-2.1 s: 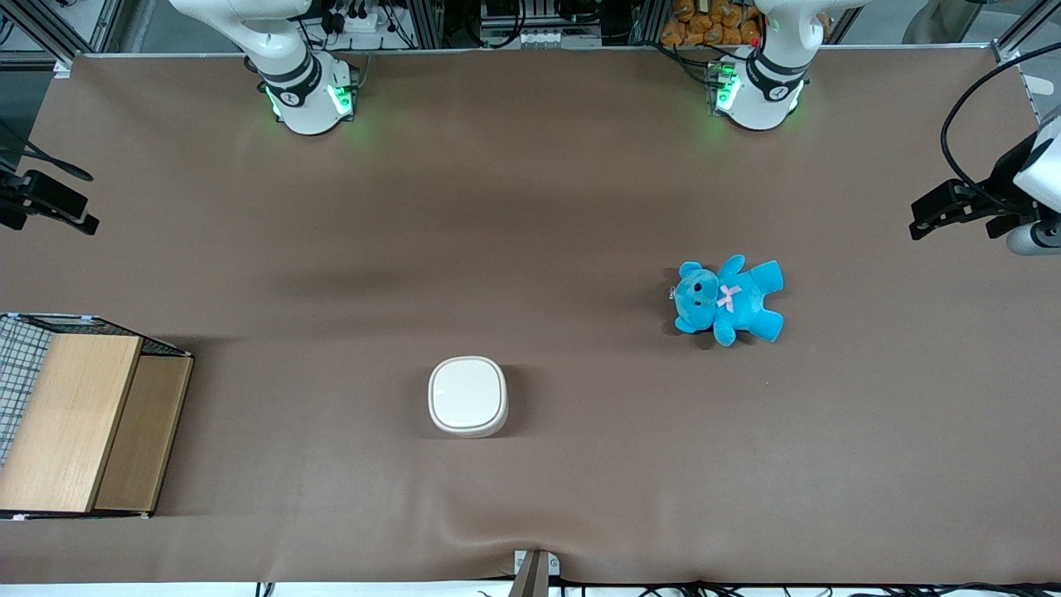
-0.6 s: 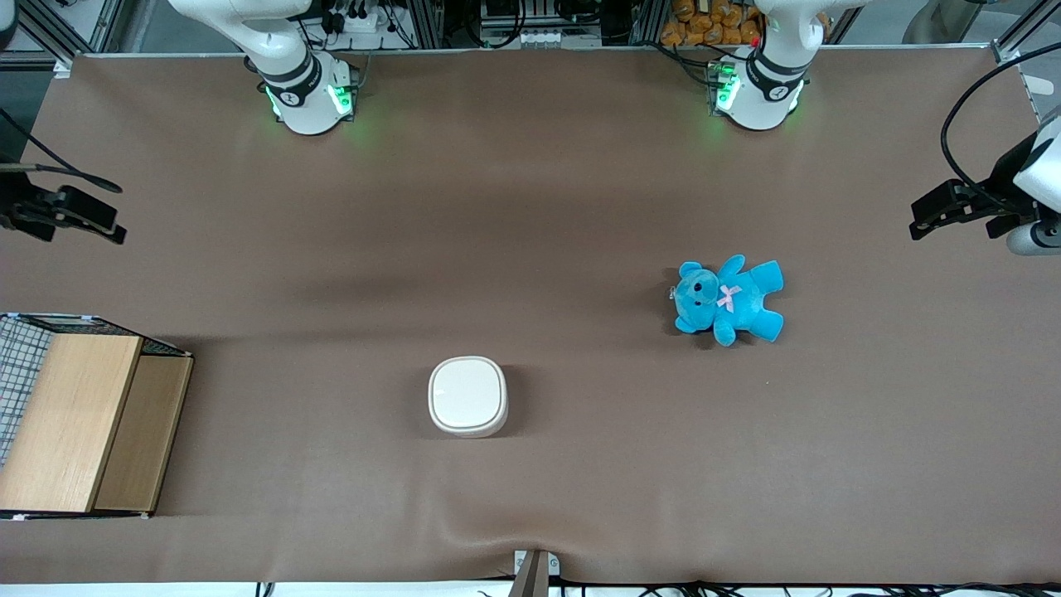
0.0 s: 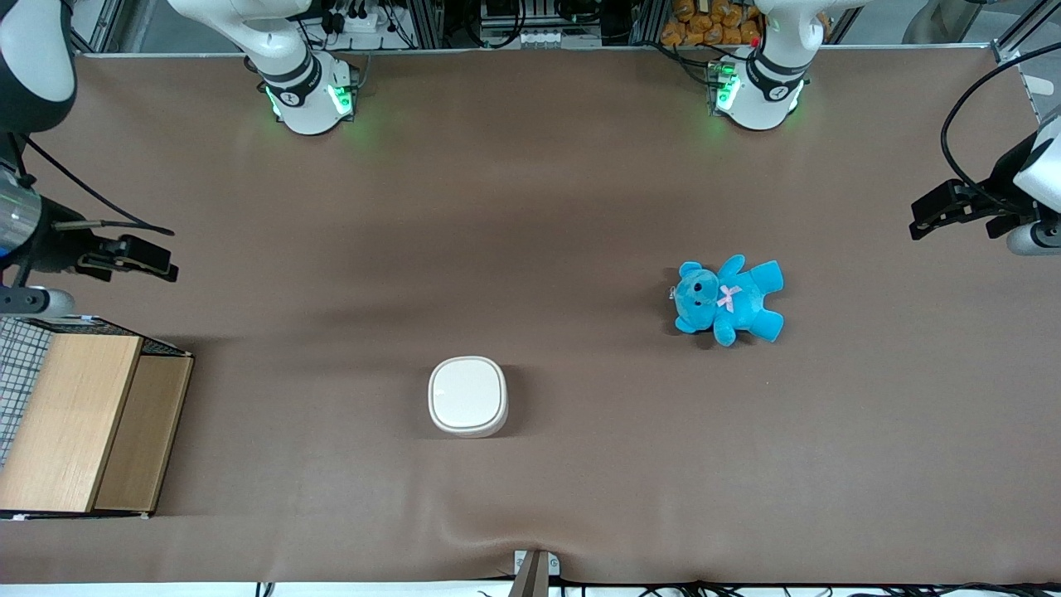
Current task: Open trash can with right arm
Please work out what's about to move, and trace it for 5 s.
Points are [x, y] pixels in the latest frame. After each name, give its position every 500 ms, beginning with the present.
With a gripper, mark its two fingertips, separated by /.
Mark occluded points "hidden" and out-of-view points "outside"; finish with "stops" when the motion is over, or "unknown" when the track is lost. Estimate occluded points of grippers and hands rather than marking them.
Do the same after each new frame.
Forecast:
gripper: [114, 276]/[174, 275] [181, 305]/[216, 305] [275, 333]/[277, 333] [344, 359]/[345, 359] [405, 387]/[406, 387] [425, 395]/[425, 395] [430, 402]/[431, 402] [440, 398]/[440, 398] stops

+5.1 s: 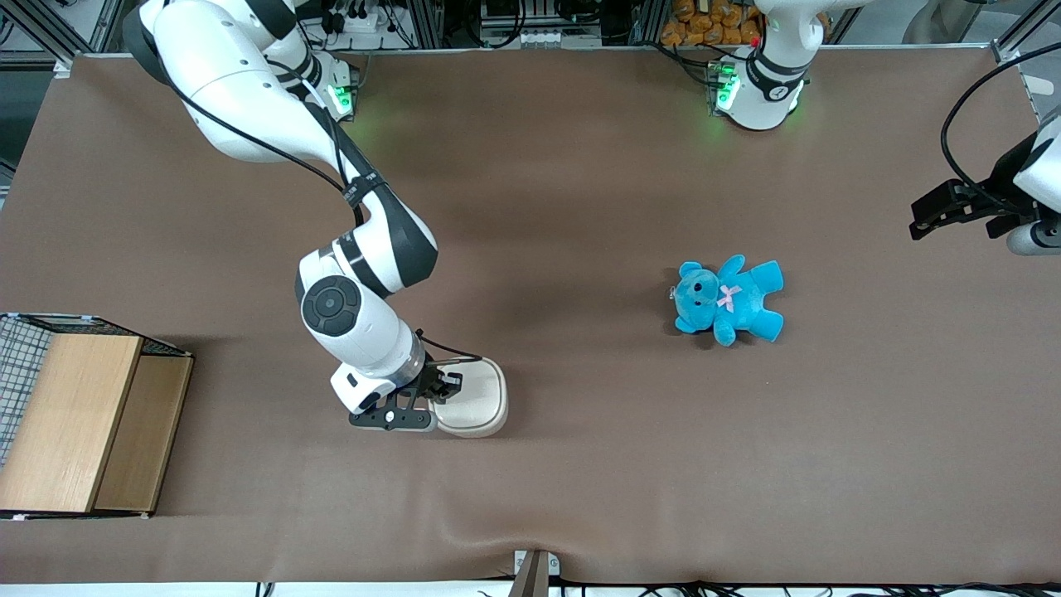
gripper: [443, 399]/[443, 399] [442, 400]/[443, 400] [442, 393]/[443, 393] [466, 371]/[467, 371] [451, 342]/[474, 346] [357, 310]/[408, 324] [258, 302]/[310, 313] [164, 263]/[226, 273] [98, 229]/[165, 236] [49, 206]/[118, 212] [49, 209]/[116, 215]

